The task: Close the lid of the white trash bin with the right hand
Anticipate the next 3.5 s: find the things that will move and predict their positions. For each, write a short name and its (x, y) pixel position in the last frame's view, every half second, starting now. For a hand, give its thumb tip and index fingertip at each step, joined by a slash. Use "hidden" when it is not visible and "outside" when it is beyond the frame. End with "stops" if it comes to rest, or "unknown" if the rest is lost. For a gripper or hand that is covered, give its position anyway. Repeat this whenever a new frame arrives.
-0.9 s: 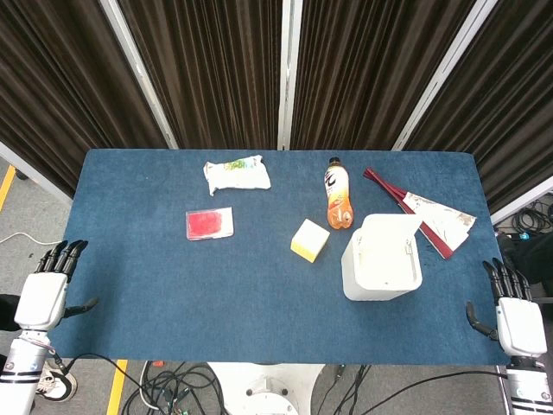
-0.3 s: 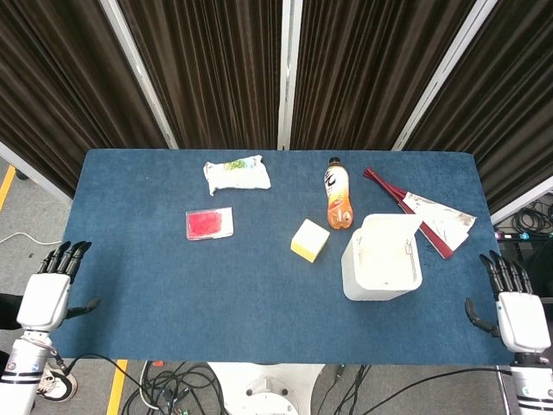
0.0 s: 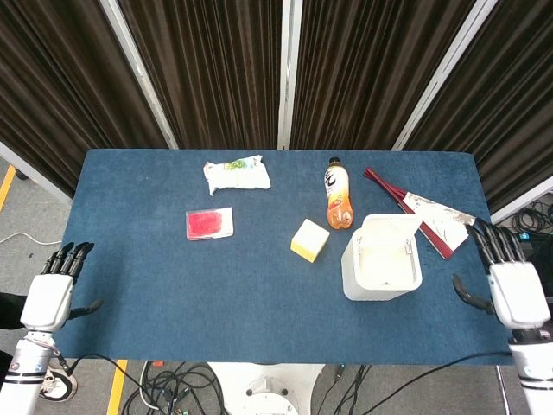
white trash bin lid: (389, 229) (389, 229) (389, 229) (390, 236) (390, 254) (386, 258) stops
right robot hand: (455, 276)/(467, 225) (401, 208)/(397, 160) (391, 210)/(375, 204) (387, 222)/(372, 223) (380, 246)/(366, 253) (377, 263)/(363, 269) (390, 260)/(374, 263) (445, 251)/(426, 243)

